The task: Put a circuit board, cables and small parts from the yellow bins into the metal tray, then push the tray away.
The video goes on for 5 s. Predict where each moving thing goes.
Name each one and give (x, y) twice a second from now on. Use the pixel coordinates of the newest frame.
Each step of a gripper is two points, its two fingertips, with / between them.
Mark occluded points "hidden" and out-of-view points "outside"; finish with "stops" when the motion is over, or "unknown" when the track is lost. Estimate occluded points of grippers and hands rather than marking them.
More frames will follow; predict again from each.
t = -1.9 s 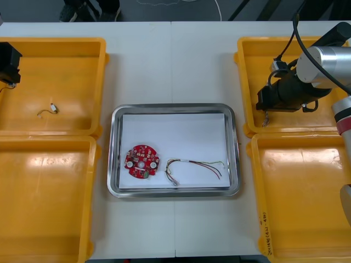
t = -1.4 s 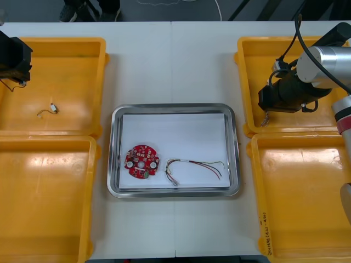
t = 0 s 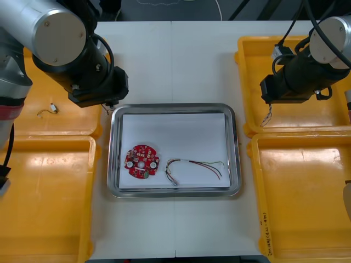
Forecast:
small silver motor with wire: (109, 108) (122, 124) (132, 130) (136, 131) stops
twisted grey cable with black connector: (271, 102) (270, 103) (263, 93) (249, 94) (248, 96) (247, 97) (246, 100) (243, 107) (225, 114) (203, 123) (196, 127)
robot's left gripper: (117, 103)/(113, 104) (129, 120)/(125, 120) (138, 126)/(135, 126) (142, 127)/(139, 128) (146, 125)/(137, 126) (149, 126)/(132, 128) (140, 113)/(121, 115) (117, 90)/(97, 94) (87, 84)/(67, 88) (61, 86)/(41, 89) (52, 89)/(32, 94)
robot's right gripper: (265, 102)/(265, 102) (263, 104)/(263, 104) (257, 93)/(257, 93) (243, 94)/(244, 94) (243, 96)/(243, 96) (243, 97)/(243, 97) (241, 100)/(242, 100) (240, 107)/(240, 106) (221, 114)/(221, 114) (199, 123)/(199, 123) (194, 124)/(194, 124)

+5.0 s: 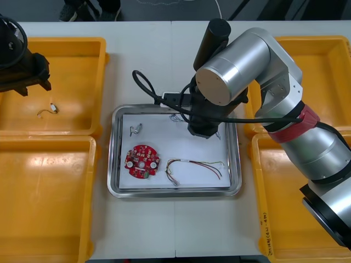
small silver motor with wire: (50, 110) (50, 110) (50, 110) (50, 110) (50, 110) (50, 110) (52, 110) (50, 106) (44, 100) (39, 94) (59, 86)
twisted grey cable with black connector: (196, 127) (195, 131) (195, 133) (195, 136) stops
robot's left gripper: (52, 89)/(32, 94) (50, 91)/(32, 97) (55, 102)/(38, 107) (59, 95)/(42, 101) (62, 100)/(45, 106) (67, 104)/(51, 110) (67, 107)/(52, 113) (61, 109)/(57, 110) (56, 105)/(52, 106) (43, 93)/(38, 95) (66, 84)/(62, 86)
robot's right gripper: (194, 124)/(194, 124) (193, 128)/(193, 128) (195, 131)/(195, 131) (194, 137)/(194, 130) (190, 142)/(190, 126) (195, 139)/(196, 123) (201, 136)/(209, 122) (218, 136)/(230, 124) (242, 145)/(257, 136) (266, 153)/(284, 149) (281, 158)/(300, 157)

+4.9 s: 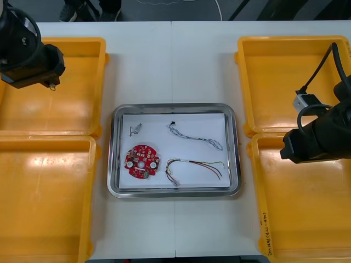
small silver motor with wire: (52, 86) (87, 88) (120, 101) (137, 113) (144, 119) (147, 121) (146, 124) stops
robot's left gripper: (59, 83)/(55, 84) (94, 85)/(89, 87) (128, 98)/(124, 99) (144, 111)/(140, 112) (151, 119)/(147, 119) (154, 119)/(150, 119) (152, 122)/(148, 123) (151, 125)/(146, 126) (158, 127)/(141, 128) (156, 119)/(139, 120) (143, 96)/(124, 99)
robot's right gripper: (279, 156)/(298, 155) (283, 160)/(302, 160) (287, 162)/(306, 164) (292, 160)/(311, 160) (294, 167)/(312, 167) (295, 168)/(314, 169) stops

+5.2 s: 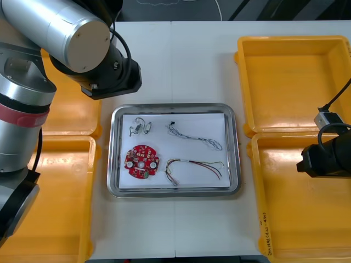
robot's left gripper: (136, 91)/(116, 94) (105, 83)/(85, 87) (68, 90)/(48, 93) (44, 111)/(23, 113) (27, 134)/(6, 135) (25, 153)/(4, 154) (27, 161)/(6, 162) (25, 170)/(3, 171) stops
robot's right gripper: (295, 169)/(314, 170) (292, 170)/(311, 170) (286, 174)/(304, 173) (273, 181)/(290, 178) (248, 185)/(261, 172) (228, 187)/(233, 168) (204, 182)/(205, 163) (188, 192)/(187, 172) (179, 199)/(177, 179) (175, 199)/(172, 180) (177, 202)/(174, 183)

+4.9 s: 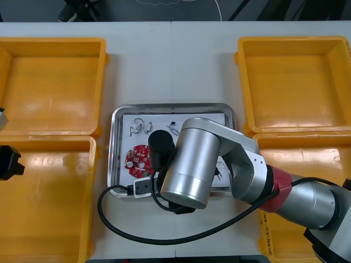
small silver motor with wire: (136, 129) (135, 129) (132, 129) (133, 126) (134, 115) (135, 103) (138, 95) hidden hidden hidden hidden
small silver motor with wire: (145, 126) (145, 126) (141, 126) (142, 122) (143, 112) (144, 102) (148, 90) (151, 78) (150, 67) hidden hidden
twisted grey cable with black connector: (195, 137) (194, 136) (191, 133) (191, 130) (191, 121) (190, 114) hidden hidden hidden hidden hidden
metal tray lined with white paper: (174, 150) (173, 150) (171, 147) (171, 144) (170, 133) (171, 121) (173, 108) (175, 96) (173, 85) (173, 74) (174, 66)
round red circuit board: (142, 162) (142, 162) (140, 161) (140, 158) (140, 146) (141, 134) (143, 119) (144, 106) (144, 95) (144, 83) (145, 76)
multicoloured cable with white connector: (193, 169) (193, 168) (191, 165) (191, 162) (191, 152) (191, 140) (192, 126) (193, 114) (192, 102) (191, 91) (192, 82)
robot's right gripper: (177, 202)/(174, 183) (176, 202)/(174, 184) (173, 196)/(173, 190) (174, 192)/(174, 186) (172, 179)/(172, 173) (174, 166)/(174, 161) (175, 150)/(175, 145) (174, 135)/(174, 131) (173, 124)/(173, 119) (174, 109)/(174, 105) (176, 100)/(176, 96)

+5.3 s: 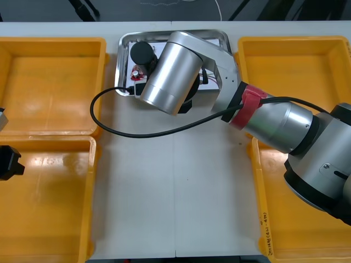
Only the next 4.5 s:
robot's right gripper: (177, 95)/(177, 91) (178, 91)/(178, 87) (177, 91)/(177, 87) (177, 93)/(177, 89) (177, 99)/(177, 84) (178, 104)/(177, 87) (184, 105)/(183, 87) (214, 109)/(219, 90) (252, 126)/(264, 111) (284, 148)/(299, 137)

